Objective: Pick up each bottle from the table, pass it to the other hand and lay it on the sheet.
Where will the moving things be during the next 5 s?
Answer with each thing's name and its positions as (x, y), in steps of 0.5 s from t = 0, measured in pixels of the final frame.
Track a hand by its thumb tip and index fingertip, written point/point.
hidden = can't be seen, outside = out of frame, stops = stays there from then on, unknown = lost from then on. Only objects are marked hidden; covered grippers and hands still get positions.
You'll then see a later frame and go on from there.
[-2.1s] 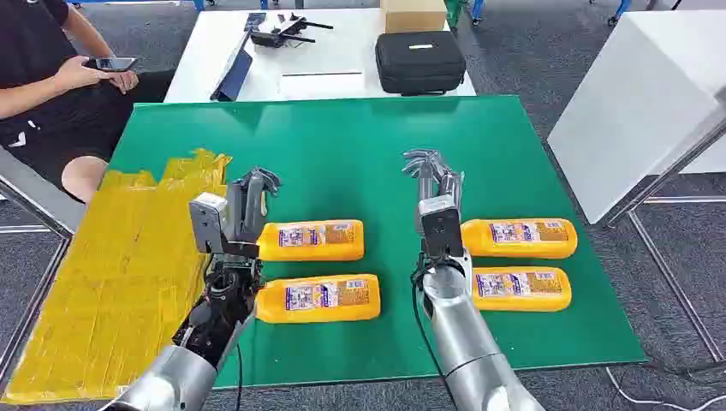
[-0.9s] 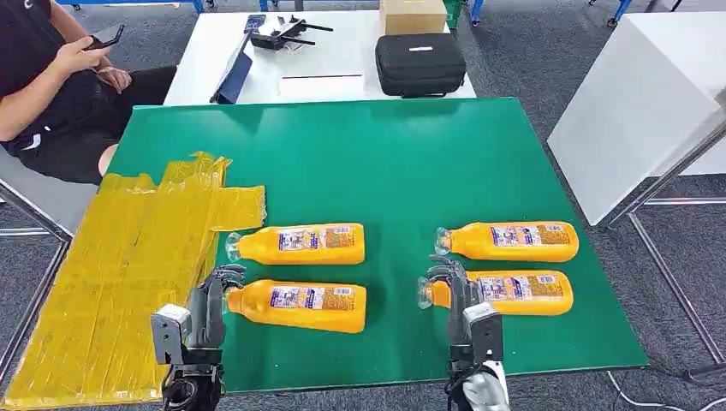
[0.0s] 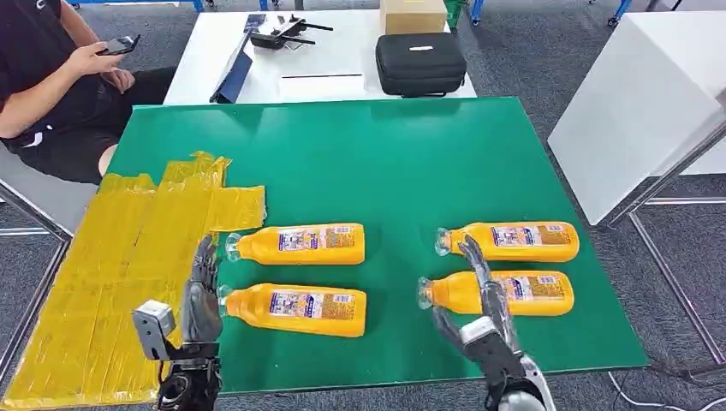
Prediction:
orange detergent bottle: (499, 292) (499, 292) (499, 292) (499, 292) (499, 292) (492, 277) (507, 285) (505, 274) (456, 213) (371, 161) (287, 108)
orange detergent bottle: (510, 241) (510, 241) (510, 241) (510, 241) (510, 241) (494, 226) (491, 224) (492, 223) (490, 218) stops
left robot hand: (216, 284)/(209, 236) (192, 266)/(181, 233) (184, 254)/(174, 221) (183, 252)/(172, 220) (180, 252)/(168, 221) (182, 247)/(169, 216) (186, 240)/(173, 210) (191, 237)/(178, 207) (197, 241)/(183, 211) (226, 230)/(191, 191) (255, 220)/(200, 171)
right robot hand: (437, 309)/(462, 242) (510, 312)/(513, 253) (524, 318)/(530, 260) (524, 318)/(529, 261) (503, 307)/(507, 256) (474, 292)/(471, 246) (483, 296)/(480, 258) (480, 285)/(489, 253) (433, 233)/(472, 202) (347, 184)/(389, 152) (261, 136)/(306, 102)

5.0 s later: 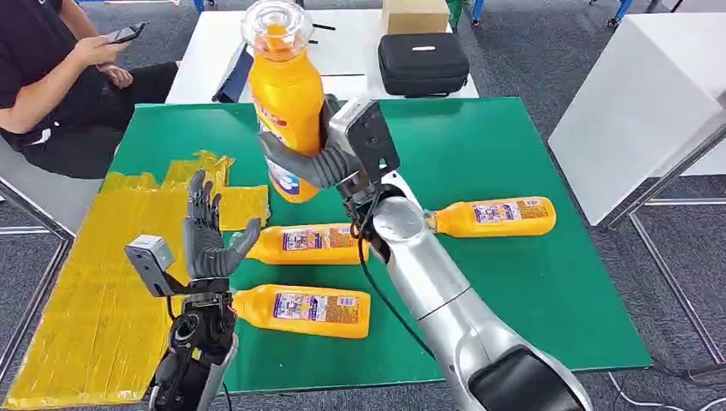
orange detergent bottle: (287, 108) (270, 142) (255, 172) (242, 167) (251, 164) (259, 164) (264, 166) (266, 163) (260, 156) (252, 162) (256, 161)
left robot hand: (255, 220)/(200, 171) (258, 221)/(205, 173) (260, 234)/(213, 183) (269, 235)/(218, 186) (272, 234)/(217, 185) (277, 232)/(221, 180) (271, 224)/(214, 181) (266, 222)/(209, 194) (292, 244)/(240, 216) (299, 240)/(244, 216) (295, 236)/(240, 205)
right robot hand: (261, 136)/(306, 102) (244, 168)/(287, 132) (232, 201)/(269, 161) (220, 197)/(258, 157) (227, 189)/(267, 153) (233, 184)/(275, 152) (239, 185)/(279, 153) (242, 181)/(280, 151) (236, 172)/(274, 141) (226, 179)/(266, 146) (230, 176)/(270, 145)

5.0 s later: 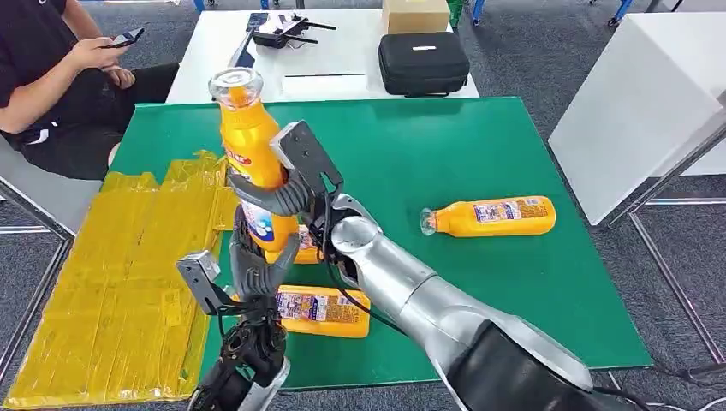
orange detergent bottle: (256, 161) (264, 167) (265, 170) (267, 173) (256, 173) (246, 173) (227, 176) (177, 191) (153, 200) (175, 202) (195, 221)
left robot hand: (295, 236)/(240, 205) (292, 233)/(244, 202) (292, 236)/(247, 207) (292, 238)/(251, 212) (282, 236)/(241, 213) (272, 233)/(231, 214) (257, 234)/(215, 216) (212, 243)/(165, 228) (178, 250)/(130, 232) (168, 252)/(127, 223) (167, 261)/(143, 228)
right robot hand: (230, 176)/(270, 145) (240, 181)/(280, 152) (242, 183)/(281, 155) (244, 185)/(282, 158) (256, 186)/(274, 153) (268, 188)/(265, 149) (281, 186)/(260, 139) (326, 181)/(295, 124) (380, 185)/(350, 117) (407, 197)/(383, 129) (409, 200)/(384, 134)

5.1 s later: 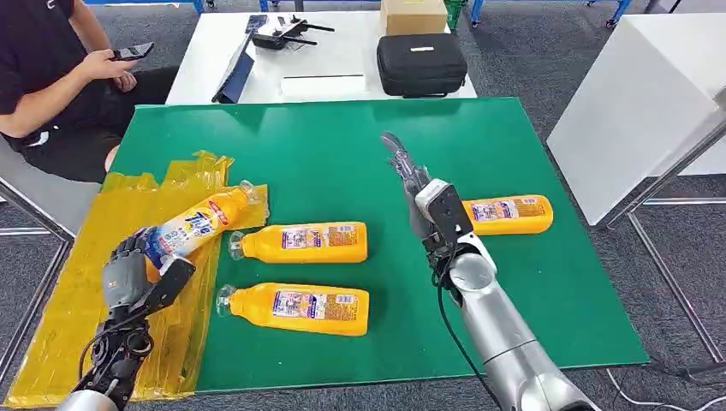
orange detergent bottle: (198, 226) (195, 224) (191, 223) (188, 223) (185, 222) (181, 220) (167, 165) (189, 86) (195, 83) stops
orange detergent bottle: (296, 310) (296, 310) (296, 310) (296, 310) (299, 309) (302, 308) (301, 310) (301, 311) (309, 292) (324, 254) (309, 219)
black smartphone: (130, 52) (133, 47) (141, 44) (157, 43) (174, 60) (192, 81) (192, 81) (192, 81) hidden hidden (136, 55)
left robot hand: (168, 263)/(147, 229) (164, 261)/(143, 220) (148, 251)/(121, 209) (116, 230)/(74, 196) (97, 230)/(48, 197) (82, 235)/(27, 202) (75, 233)/(19, 202) (76, 232)/(21, 201) (93, 238)/(57, 210) (130, 250)/(103, 223) (169, 245)/(120, 209)
right robot hand: (408, 200)/(382, 134) (359, 227)/(350, 169) (319, 261)/(320, 205) (290, 305)/(296, 241) (291, 316)/(294, 259) (298, 320)/(297, 272) (297, 326)/(296, 280) (298, 324)/(294, 285) (304, 314)/(311, 268) (314, 290)/(338, 234) (297, 259)/(325, 198)
human hand (person's right) on the left: (113, 53)/(136, 62) (118, 48)/(139, 57) (131, 43)/(149, 56) (158, 39)/(170, 59) (163, 106)/(166, 129) (162, 190)/(154, 216) (172, 150)/(189, 164) (167, 83)/(209, 98) (174, 80)/(201, 90) (152, 65)/(168, 76) (123, 57)/(143, 63)

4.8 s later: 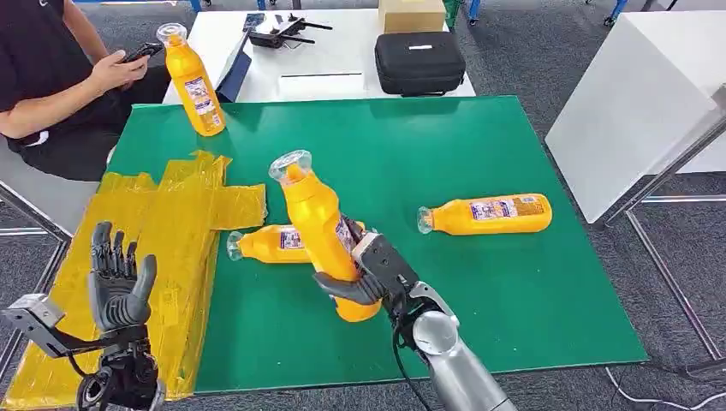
orange detergent bottle: (328, 238) (281, 191) (260, 209) (268, 214) (284, 217) (287, 219) (280, 218) (272, 209) (231, 200) (178, 180) (180, 185)
black smartphone: (140, 53) (132, 58) (123, 47) (117, 28) (114, 26) (115, 29) stops
left robot hand: (151, 255)/(104, 223) (197, 229)/(143, 190) (213, 220)/(167, 179) (226, 218)/(190, 181) (252, 208)/(228, 186) (272, 199)/(244, 195) (285, 201)/(252, 201) (281, 191)/(250, 193) (247, 182)/(209, 186) (200, 198)/(189, 153) (203, 208)/(199, 152)
right robot hand: (314, 276)/(344, 218) (272, 233)/(296, 168) (254, 248)/(276, 183) (260, 250)/(281, 188) (274, 247)/(294, 193) (279, 247)/(296, 194) (277, 246)/(289, 192) (272, 238)/(284, 184) (269, 242)/(276, 182) (290, 246)/(297, 191) (295, 250)/(302, 199)
human hand (person's right) on the left: (124, 52)/(147, 59) (123, 64)/(137, 68) (100, 44)/(132, 56) (93, 29)/(125, 38) (94, 29)/(121, 35) (96, 32)/(122, 38) (99, 32)/(125, 37) stops

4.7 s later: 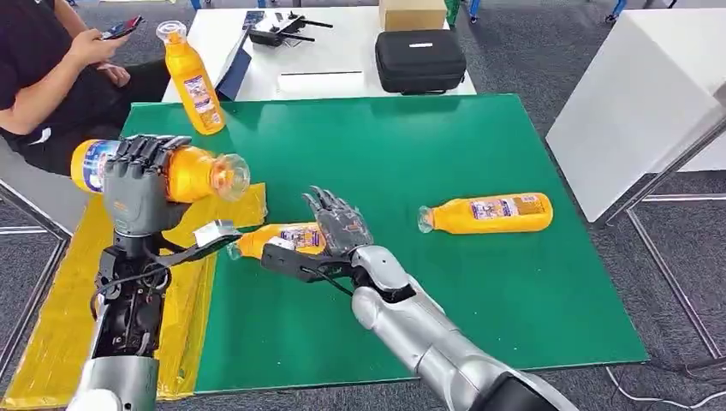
orange detergent bottle: (157, 171) (195, 194) (218, 208) (221, 208) (220, 208) (221, 208) (222, 208) (201, 165) (174, 108) stops
orange detergent bottle: (299, 243) (299, 243) (299, 243) (299, 243) (306, 242) (310, 244) (311, 248) (314, 243) (331, 215) (306, 203) (280, 191)
black smartphone: (120, 28) (119, 35) (123, 35) (140, 36) hidden hidden (191, 83) (191, 83) hidden hidden hidden
left robot hand: (181, 204)/(181, 140) (218, 211)/(211, 160) (235, 216)/(225, 172) (239, 214)/(232, 172) (243, 203)/(236, 161) (242, 183)/(229, 138) (238, 158)/(217, 111) (215, 161)/(204, 131) (138, 194)/(92, 188) (180, 203)/(143, 190) (223, 212)/(195, 192)
right robot hand: (298, 248)/(305, 194) (293, 252)/(300, 202) (292, 259)/(300, 213) (309, 263)/(316, 219) (331, 264)/(336, 220) (340, 268)/(344, 224) (343, 272)/(344, 229) (344, 270)/(348, 227) (354, 250)/(368, 211) (335, 246)/(347, 204) (316, 243)/(327, 196)
human hand (person's right) on the left: (100, 32)/(127, 39) (103, 35)/(126, 43) (110, 38)/(130, 43) (139, 38)/(149, 50) (163, 54)/(172, 68) (175, 109)/(182, 129) (187, 182)/(185, 215) (174, 170)/(177, 193) (174, 137)/(191, 154) (147, 140)/(156, 154) (120, 142)/(122, 153)

